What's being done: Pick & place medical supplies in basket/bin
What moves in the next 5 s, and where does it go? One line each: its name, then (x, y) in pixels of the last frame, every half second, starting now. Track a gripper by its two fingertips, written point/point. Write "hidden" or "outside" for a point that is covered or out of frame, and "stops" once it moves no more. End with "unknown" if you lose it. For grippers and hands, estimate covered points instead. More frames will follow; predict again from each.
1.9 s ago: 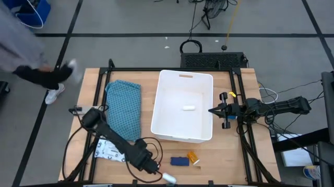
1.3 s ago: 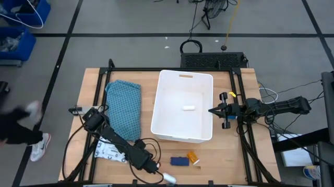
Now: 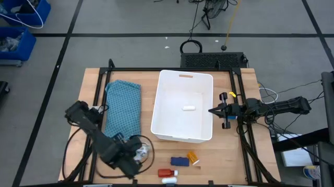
white patterned wipes packet: (136, 153) (138, 140) (133, 112) (135, 99) (166, 101) (184, 99) (187, 106) (186, 109) (188, 114) (186, 117) (185, 118)
robot's left gripper: (132, 151)/(132, 151) (129, 133)/(129, 133) (119, 102)/(119, 102) (121, 92)/(121, 92) (156, 92)/(156, 92) (180, 87)/(180, 87) (186, 97)/(186, 97) (184, 100)/(184, 100) (179, 106)/(179, 106) (178, 109)/(177, 111) (177, 93)/(175, 102)

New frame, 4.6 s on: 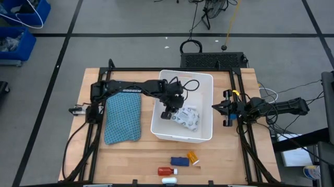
robot's left gripper: (178, 109)/(177, 112) (172, 89)/(169, 99) (136, 93)/(136, 93) (145, 105)/(145, 105) (142, 110)/(142, 110) (142, 110)/(142, 111) (142, 110)/(142, 111) (142, 110)/(142, 111) (142, 110)/(142, 111) (142, 111)/(142, 112) (142, 102)/(142, 104)
robot's right gripper: (213, 106)/(213, 106) (212, 106)/(212, 106) (212, 107)/(212, 107) (212, 107)/(212, 107) (211, 108)/(211, 108) (218, 99)/(218, 99) (225, 109)/(225, 106) (229, 115)/(231, 107) (231, 118)/(232, 110) (224, 119)/(226, 111) (222, 122)/(225, 115)

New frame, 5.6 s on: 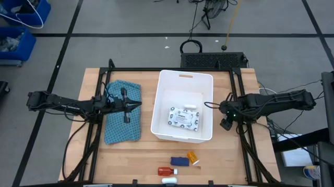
robot's right gripper: (223, 126)/(227, 120) (227, 119)/(231, 113) (226, 120)/(231, 113) (222, 130)/(226, 124) (217, 137)/(216, 131) (211, 164)/(205, 157) (206, 179)/(205, 172) (198, 182)/(198, 175) outside/(190, 180) (186, 170)/(192, 163) (187, 170)/(193, 164)

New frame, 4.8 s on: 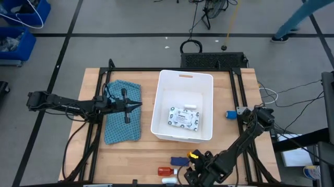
orange pill bottle: (193, 158) (193, 158) hidden hidden hidden (190, 161) (187, 162) (183, 166) (183, 164) (189, 146) (198, 93)
robot's right gripper: (187, 170)/(194, 164) (187, 169)/(194, 162) (190, 163)/(196, 158) (190, 161)/(196, 154) (192, 164)/(198, 157) (192, 164)/(196, 159) (188, 168)/(192, 163) (181, 173)/(184, 168) (182, 176)/(183, 170) (187, 154)/(186, 146) (194, 96)/(197, 89)

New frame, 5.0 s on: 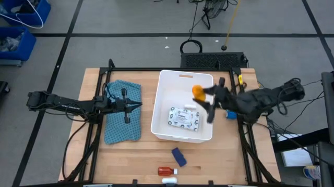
orange pill bottle: (199, 94) (189, 91) (184, 95) (184, 101) hidden hidden (183, 108) stops
robot's right gripper: (194, 98)/(197, 90) (185, 97)/(187, 90) (187, 97)/(188, 90) (186, 103)/(185, 97) (186, 107)/(184, 101) (187, 111)/(186, 105) (186, 110)/(186, 102) (190, 100)/(191, 92) (204, 97)/(204, 97) (213, 108)/(213, 107) (214, 118)/(214, 118)

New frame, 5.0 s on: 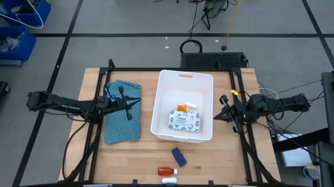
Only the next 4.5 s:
robot's left gripper: (141, 98)/(142, 99) (142, 99)/(142, 100) (138, 125)/(138, 126) (151, 159)/(150, 161) (171, 169)/(170, 172) (168, 164)/(165, 176) (166, 168)/(163, 179) stops
robot's right gripper: (214, 118)/(214, 118) (219, 130)/(219, 130) stops

